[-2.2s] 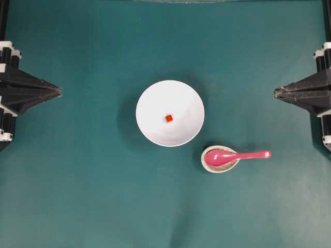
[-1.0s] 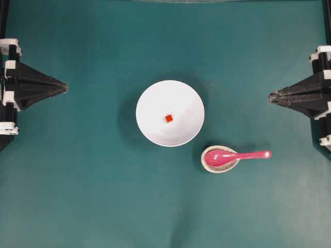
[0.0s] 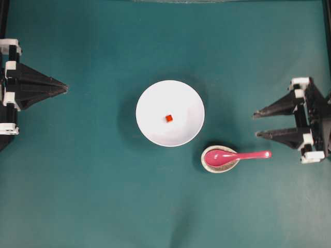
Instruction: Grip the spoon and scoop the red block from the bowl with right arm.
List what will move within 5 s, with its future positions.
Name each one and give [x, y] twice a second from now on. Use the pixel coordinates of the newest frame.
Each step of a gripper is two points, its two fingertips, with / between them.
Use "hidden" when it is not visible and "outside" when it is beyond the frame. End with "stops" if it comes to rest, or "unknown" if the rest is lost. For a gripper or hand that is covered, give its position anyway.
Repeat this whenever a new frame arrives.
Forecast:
robot's right gripper: [261, 141]/[256, 109] [253, 161]/[249, 132] [249, 168]/[245, 141] [245, 166]/[242, 139] [244, 162]/[243, 145] [247, 165]/[245, 147] [252, 170]/[249, 142] [254, 169]/[249, 141] [254, 167]/[250, 140] [255, 163]/[251, 140] [254, 162]/[251, 141]

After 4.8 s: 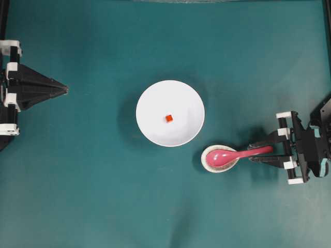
pink ceramic spoon: [235, 156] [235, 156] [233, 157] [228, 148] [217, 127] [207, 124] [198, 120] [193, 117] [190, 113] stops
robot's right gripper: [254, 163]/[251, 140] [254, 160]/[251, 142] [253, 163]/[250, 144] [250, 155]/[246, 135] [237, 133]/[236, 112] [218, 129]/[218, 109] [206, 125]/[206, 107] [203, 119]/[202, 101] [200, 116]/[200, 98] [200, 116]/[200, 98] [197, 116]/[197, 98]

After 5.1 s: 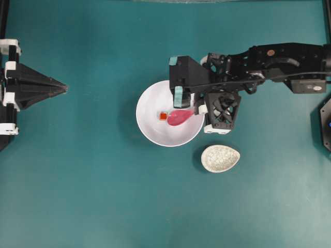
pink ceramic spoon: [188, 114] [176, 110] [165, 105] [168, 102] [170, 100] [178, 99] [186, 96] [191, 94] [195, 94] stops
small red block: [163, 116] [154, 112] [144, 108] [146, 104] [148, 100] [157, 98] [165, 94] [169, 93] [173, 93] [174, 95] [173, 96]
robot's right gripper: [196, 116]/[196, 98] [176, 111]/[177, 92] [174, 108]/[174, 89] [179, 110]/[179, 90] [185, 105]/[186, 85] [195, 107]/[197, 85] [204, 106]/[206, 84] [217, 104]/[217, 81] [218, 104]/[218, 80] [218, 104]/[219, 81] [215, 106]/[216, 83]

